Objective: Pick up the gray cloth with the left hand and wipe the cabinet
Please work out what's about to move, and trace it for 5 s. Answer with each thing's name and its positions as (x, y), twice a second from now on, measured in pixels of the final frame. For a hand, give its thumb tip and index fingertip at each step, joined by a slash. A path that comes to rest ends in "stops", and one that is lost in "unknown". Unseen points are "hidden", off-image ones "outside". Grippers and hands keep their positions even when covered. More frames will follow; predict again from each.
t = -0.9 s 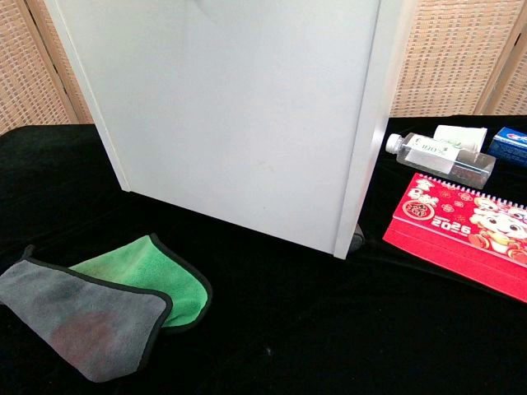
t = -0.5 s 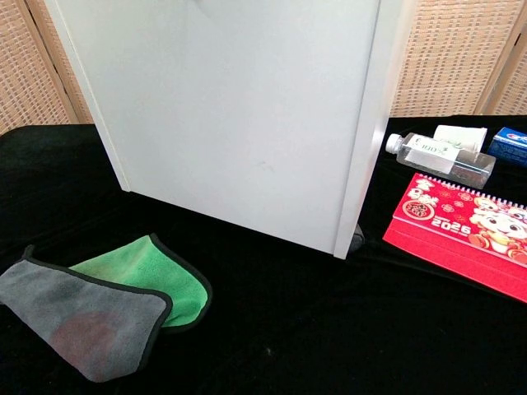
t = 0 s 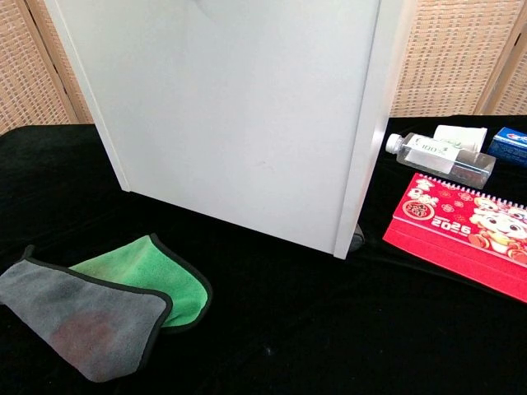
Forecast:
gray and green cloth: (107, 304) (107, 304) (107, 304) (107, 304) (105, 295) (101, 262) (88, 211) (90, 170) (129, 161) (170, 147) (191, 151)
left robot hand: outside outside (0, 263)/(16, 249) (8, 274)/(45, 259) (10, 265)/(36, 254) (15, 191)/(45, 178) (17, 109)/(46, 99) (34, 41)/(64, 32) (75, 26)/(105, 9) (118, 12)/(151, 0) (154, 12)/(186, 0)

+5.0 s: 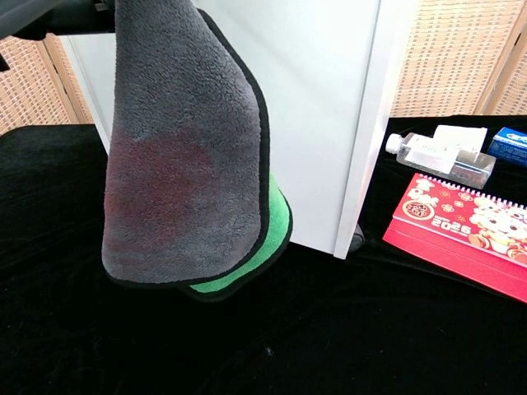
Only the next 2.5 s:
gray and green cloth: (191, 151) (196, 148) (195, 150) (192, 155) (184, 174) (196, 199)
left robot hand: (154, 12)/(186, 0) (161, 9)/(194, 0) (162, 17)/(191, 0) (162, 30)/(191, 7) (161, 53)/(189, 32) (125, 72)/(181, 0)

